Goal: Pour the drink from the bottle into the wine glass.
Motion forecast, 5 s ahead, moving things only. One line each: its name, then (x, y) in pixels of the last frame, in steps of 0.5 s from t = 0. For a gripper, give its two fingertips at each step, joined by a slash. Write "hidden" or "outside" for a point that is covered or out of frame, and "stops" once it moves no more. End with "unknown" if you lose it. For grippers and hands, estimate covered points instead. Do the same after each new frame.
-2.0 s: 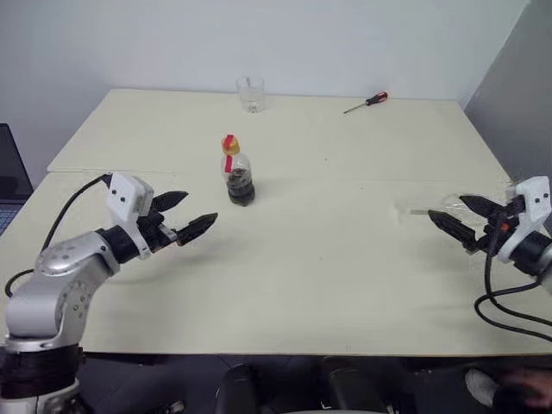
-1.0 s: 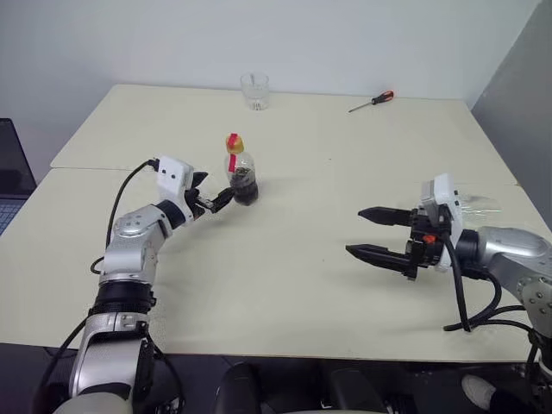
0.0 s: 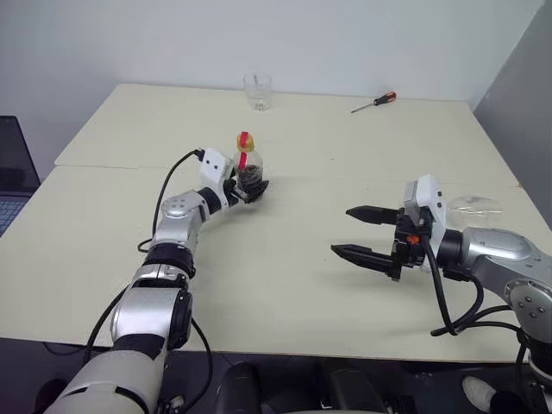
plastic bottle of dark drink: (248, 170) (253, 167) (264, 172) (297, 193) (318, 208) (322, 211) (322, 210) (330, 209) (336, 211) (336, 215) (337, 217)
yellow bottle cap with red tape: (245, 141) (247, 139) (258, 142) (297, 163) (323, 177) (328, 180) (328, 180) (340, 179) (345, 182) (344, 187) (344, 186)
left gripper: (242, 166)/(269, 181) (248, 164)/(276, 175) (258, 168)/(281, 174) (295, 187)/(316, 197) (325, 200)/(337, 214) (331, 203)/(342, 218) (330, 204)/(342, 218) (342, 204)/(348, 220) (346, 206)/(354, 222) (347, 209)/(353, 225) (349, 210)/(354, 225)
right gripper: (330, 247)/(345, 212) (328, 244)/(345, 210) (326, 233)/(347, 201) (319, 184)/(355, 168) (313, 178)/(351, 164) (312, 179)/(350, 166) (310, 184)/(349, 171) (327, 187)/(367, 179) (329, 184)/(367, 176) (332, 182)/(358, 176) (334, 183)/(348, 177)

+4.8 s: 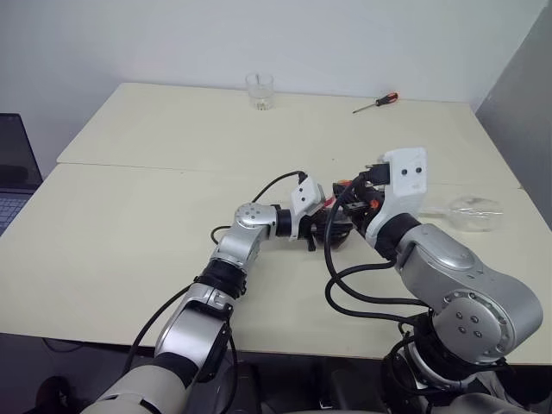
plastic bottle of dark drink: (336, 217) (339, 216) (343, 218) (347, 222) (350, 220) (352, 221) (352, 223) (352, 225) (345, 229) (352, 229) (355, 223)
yellow bottle cap with red tape: (343, 189) (346, 183) (351, 188) (355, 192) (360, 190) (362, 191) (362, 194) (362, 198) (354, 203) (362, 201) (364, 195)
left gripper: (348, 211)/(353, 227) (350, 208)/(356, 223) (354, 212)/(360, 226) (358, 216)/(364, 230) (362, 214)/(368, 228) (363, 214)/(369, 229) (363, 217)/(368, 231) (362, 219)/(367, 233) (356, 222)/(361, 236) (363, 220)/(369, 235) (366, 216)/(372, 230)
right gripper: (333, 184)/(349, 181) (336, 183)/(346, 172) (356, 175)/(370, 152) (375, 171)/(401, 141) (349, 181)/(386, 168) (342, 187)/(377, 180) (347, 195)/(367, 183) (353, 202)/(358, 186) (349, 208)/(348, 191) (367, 182)/(377, 141) (374, 183)/(409, 169)

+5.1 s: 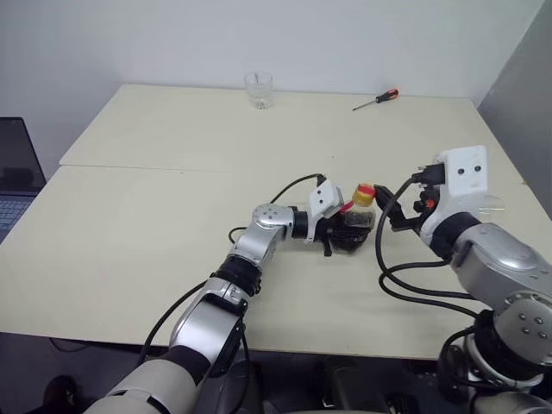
yellow bottle cap with red tape: (364, 194) (367, 197) (367, 197) (375, 191) stops
right gripper: (374, 185)/(415, 179) (398, 187)/(441, 182) (379, 173)/(430, 163) (358, 180)/(401, 169) (349, 174)/(391, 169) (342, 167)/(383, 168) (350, 173)/(391, 175) (355, 188)/(397, 187) (362, 202)/(403, 200) (344, 188)/(384, 186) (346, 177)/(386, 178)

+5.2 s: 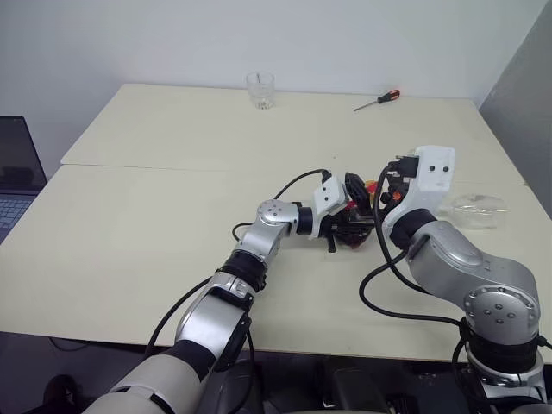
plastic bottle of dark drink: (359, 217) (360, 217) (362, 217) (354, 214) (354, 213) (354, 213) (353, 213) (352, 214) (349, 217) (334, 229) (307, 236)
yellow bottle cap with red tape: (372, 191) (375, 190) (379, 190) (370, 185) (371, 184) (371, 183) (371, 181) (370, 180) (377, 184) (384, 198) (404, 218)
clear wine glass: (461, 210) (461, 211) (461, 211) (461, 211) (461, 211) (461, 211) (461, 211) (461, 211) (459, 213) (450, 221) (444, 226)
left gripper: (369, 211)/(375, 226) (370, 211)/(377, 225) (373, 211)/(379, 226) (364, 206)/(370, 221) (365, 205)/(371, 220) (365, 205)/(372, 220) (364, 205)/(370, 220) (362, 206)/(368, 221) (359, 208)/(365, 223) (342, 219)/(350, 232) (304, 227)/(321, 237)
right gripper: (347, 173)/(387, 174) (355, 173)/(396, 176) (362, 178)/(403, 180) (398, 206)/(437, 211) (369, 186)/(402, 191) (369, 173)/(384, 182) (356, 170)/(377, 180) (358, 166)/(377, 176) (365, 172)/(383, 181) (372, 186)/(390, 195) (393, 205)/(412, 215)

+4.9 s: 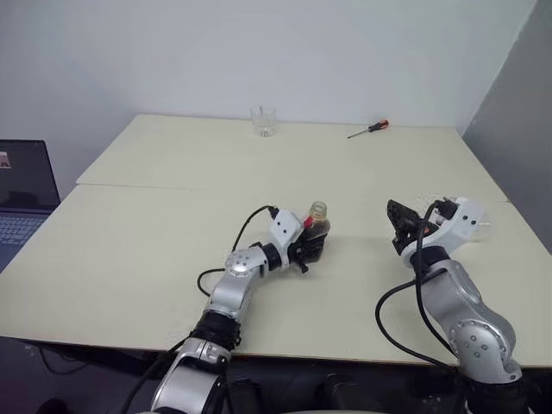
plastic bottle of dark drink: (314, 234) (279, 244) (242, 260) (216, 267) (249, 243) (289, 226) (326, 219) (340, 196) (351, 197) (352, 197) (340, 189)
yellow bottle cap with red tape: (401, 213) (416, 235) (418, 260) (411, 274) (410, 252) (404, 225) (389, 199) hidden hidden hidden hidden
clear wine glass: (445, 225) (440, 229) (436, 232) (442, 230) (460, 228) (465, 227) (470, 225) (475, 227) (470, 223) stops
left gripper: (312, 224)/(328, 235) (270, 237)/(292, 244) (229, 258)/(254, 263) (204, 265)/(230, 270) (239, 239)/(262, 246) (282, 221)/(301, 229) (328, 211)/(341, 223) (346, 190)/(355, 204) (361, 190)/(368, 204) (361, 190)/(368, 204) (347, 184)/(356, 196)
right gripper: (390, 200)/(409, 211) (405, 223)/(424, 229) (407, 249)/(424, 250) (400, 264)/(417, 264) (399, 244)/(416, 246) (393, 215)/(409, 220) (378, 186)/(397, 196) (488, 275)/(519, 276) (503, 287)/(535, 289) (502, 287)/(531, 289) (478, 255)/(516, 255)

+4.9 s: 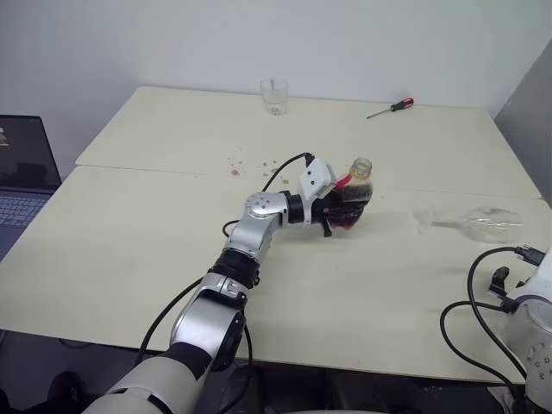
plastic bottle of dark drink: (351, 195) (295, 167) (213, 166) (203, 175) (202, 177) (199, 177) (197, 177) (196, 177) (195, 178) (196, 176) (200, 174)
yellow bottle cap with red tape: hidden hidden (525, 306) (518, 299) (517, 299) hidden hidden hidden (513, 292) (516, 294) (520, 298)
clear wine glass: (470, 223) (464, 216) (472, 224) (466, 221) (465, 219) (462, 216) (460, 214) (460, 212) (459, 212) (379, 191) (298, 172)
left gripper: (361, 189)/(367, 203) (291, 162)/(311, 171) (199, 163)/(224, 166) (190, 170)/(222, 173) (162, 193)/(200, 198) (229, 206)/(256, 228) (297, 213)/(313, 248) (309, 211)/(323, 245) (309, 211)/(323, 246) (284, 211)/(302, 242) (254, 210)/(276, 236)
right gripper: (502, 267)/(541, 270) (380, 205)/(419, 193) (297, 222)/(324, 194) (288, 224)/(312, 194) (295, 221)/(318, 194) (354, 210)/(372, 202) (421, 195)/(433, 198) (438, 199)/(452, 197) (428, 200)/(450, 197) (359, 197)/(379, 194) (292, 194)/(307, 191)

